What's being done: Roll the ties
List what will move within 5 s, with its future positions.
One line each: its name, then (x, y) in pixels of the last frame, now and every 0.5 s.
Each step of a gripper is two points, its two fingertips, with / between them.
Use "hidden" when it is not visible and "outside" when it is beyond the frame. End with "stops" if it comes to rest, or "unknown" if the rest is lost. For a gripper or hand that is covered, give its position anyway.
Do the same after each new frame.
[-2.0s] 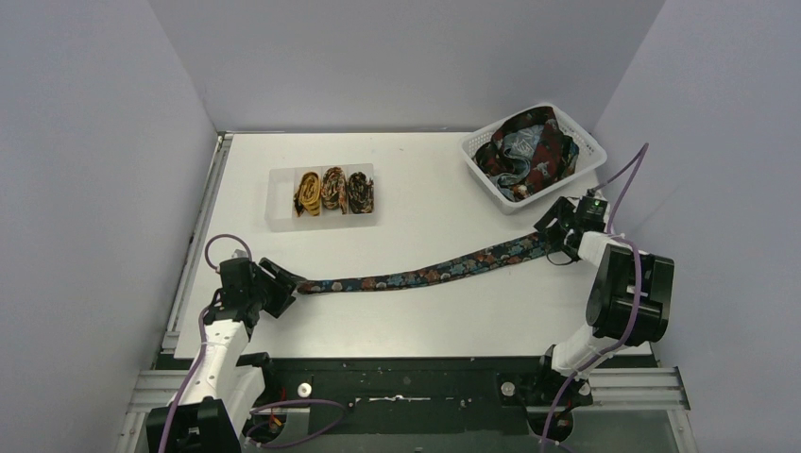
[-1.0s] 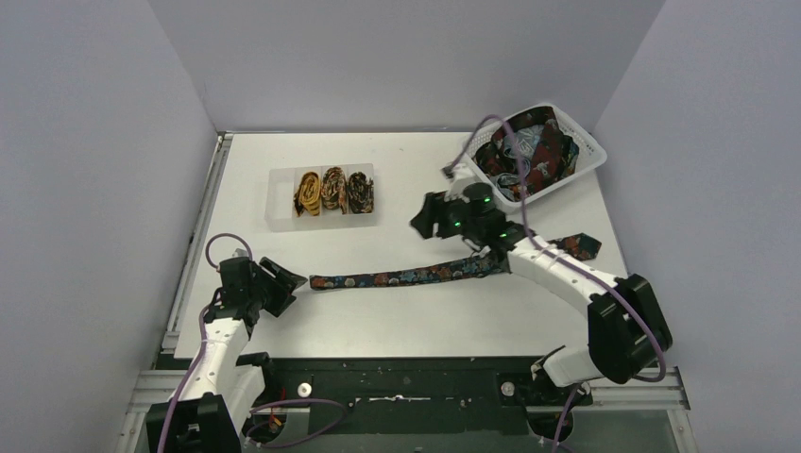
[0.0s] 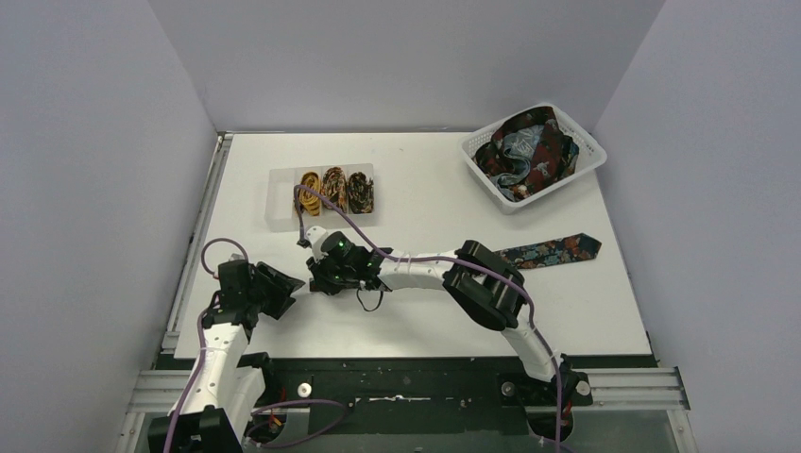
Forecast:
robot's left gripper: (294, 297)/(302, 283) (296, 297)/(305, 283) (296, 292)/(307, 279) (303, 288)/(316, 277) (311, 289)/(326, 280) (311, 288)/(323, 281) (317, 289)/(326, 285) (319, 290)/(330, 284) (319, 295)/(328, 290) (322, 288)/(326, 286) (314, 287)/(316, 286)
robot's right gripper: (316, 287)/(318, 284) (315, 286)/(319, 282) (335, 277)/(350, 254) (348, 292)/(353, 265) (353, 287)/(353, 275) (357, 290)/(356, 278) (362, 290)/(360, 279) (362, 290)/(361, 280) (363, 289)/(362, 280) (363, 290)/(362, 280) (365, 295)/(367, 266)

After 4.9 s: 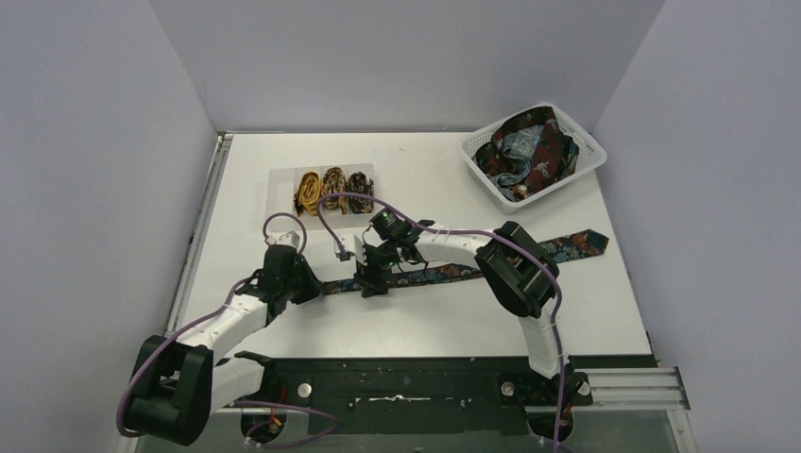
robot's left gripper: (322, 288)/(323, 287) (310, 277)/(312, 276) (331, 264)/(333, 264) (360, 273)/(363, 273) (370, 277)/(372, 277) (376, 273)/(389, 272) (352, 259)/(370, 254) (343, 280)/(355, 275) (345, 284)/(354, 280) (349, 281)/(358, 278) (339, 277)/(357, 271)
robot's right gripper: (363, 295)/(361, 274) (361, 269)/(377, 238) (402, 233)/(438, 223) (414, 240)/(449, 239) (413, 243)/(448, 242) (408, 246)/(440, 246) (399, 259)/(419, 260) (376, 271)/(386, 271) (380, 275)/(390, 274) (384, 275)/(395, 273) (378, 259)/(397, 252)

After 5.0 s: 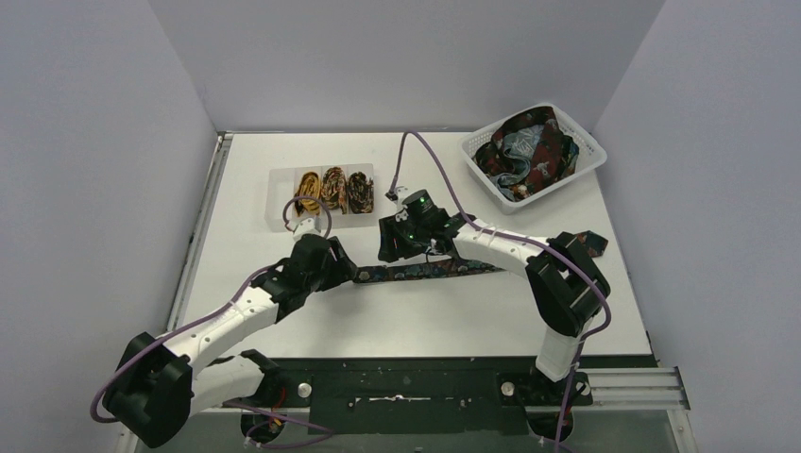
dark floral tie: (486, 263) (486, 263) (486, 263) (486, 263) (486, 263) (486, 263) (486, 263) (485, 263) (476, 263) (456, 262) (451, 260)
robot's left gripper: (337, 274)/(355, 267) (331, 284)/(349, 276) (336, 282)/(352, 273) (342, 280)/(360, 270) (346, 278)/(359, 269) (353, 278)/(360, 273) (357, 276)/(362, 272) (357, 275)/(360, 273) (353, 272)/(355, 271) (324, 275)/(327, 274) (315, 267)/(319, 266)
robot's right gripper: (380, 258)/(395, 252) (383, 267)/(391, 266) (386, 271)/(390, 270) (387, 273)/(391, 272) (386, 272)/(390, 272) (386, 272)/(390, 272) (386, 272)/(390, 272) (386, 273)/(390, 272) (383, 273)/(389, 272) (379, 267)/(390, 266) (383, 264)/(393, 263)

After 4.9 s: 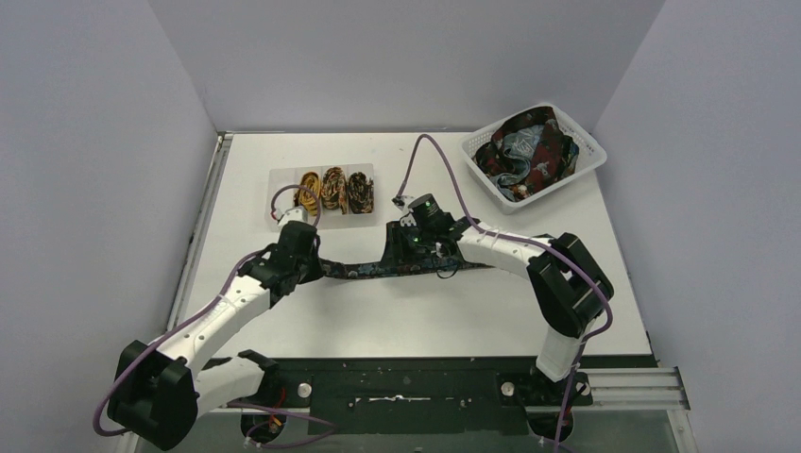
dark floral tie: (451, 260) (453, 260) (455, 260) (463, 259) (471, 258) (467, 258) (458, 260) (452, 260) stops
robot's left gripper: (317, 267)/(320, 267) (313, 267)/(317, 266) (318, 265)/(322, 265) (334, 263)/(337, 263) (355, 266)/(359, 266) (366, 265)/(385, 267) (348, 252)/(376, 248) (303, 281)/(327, 267) (306, 285)/(330, 271) (309, 289)/(333, 275) (313, 290)/(336, 276)
robot's right gripper: (381, 265)/(392, 264) (387, 262)/(398, 261) (401, 254)/(412, 254) (417, 238)/(430, 240) (425, 239)/(440, 242) (424, 243)/(444, 247) (405, 253)/(422, 257) (377, 265)/(391, 266) (370, 270)/(381, 270) stops

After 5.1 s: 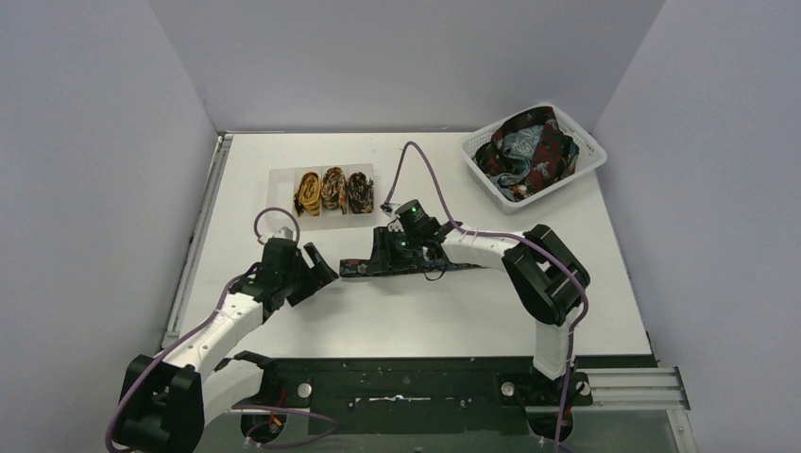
robot's left gripper: (313, 290)/(336, 276) (313, 290)/(336, 275) (314, 290)/(337, 275) (322, 285)/(344, 270) (335, 273)/(356, 261) (344, 268)/(363, 259) (349, 266)/(363, 260) (352, 261)/(360, 258) (346, 261)/(361, 256) (350, 260)/(364, 256) (354, 258)/(360, 257)

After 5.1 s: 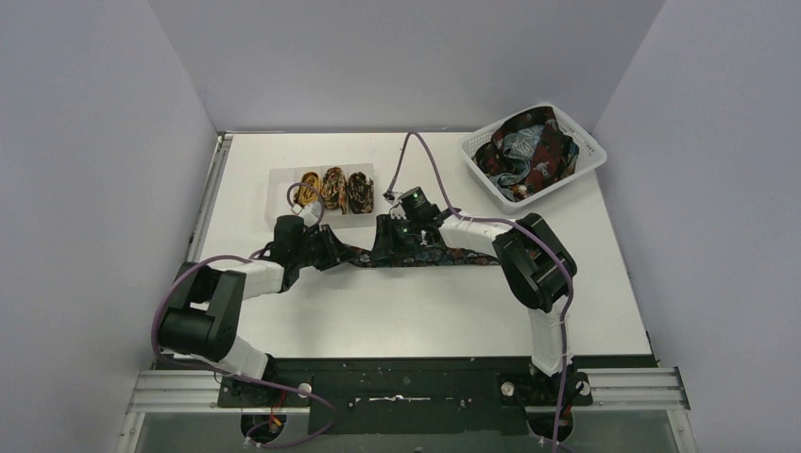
dark floral tie: (443, 257) (440, 257) (436, 258) (432, 260) (431, 281) (429, 285) (428, 291) (428, 287) stops
robot's left gripper: (352, 255)/(355, 254) (343, 262)/(346, 260) (339, 267)/(342, 264) (335, 268)/(339, 265) (330, 285)/(334, 283) (334, 294)/(338, 292) (336, 297)/(340, 294) (340, 302)/(344, 300) (336, 297)/(339, 295) stops
robot's right gripper: (371, 258)/(383, 257) (383, 263)/(398, 245) (384, 275)/(390, 249) (381, 275)/(384, 256) (375, 302)/(380, 278) (386, 299)/(390, 278) (375, 314)/(376, 285) (380, 304)/(380, 285) (378, 301)/(387, 269) (365, 287)/(375, 283) (356, 289)/(362, 287)

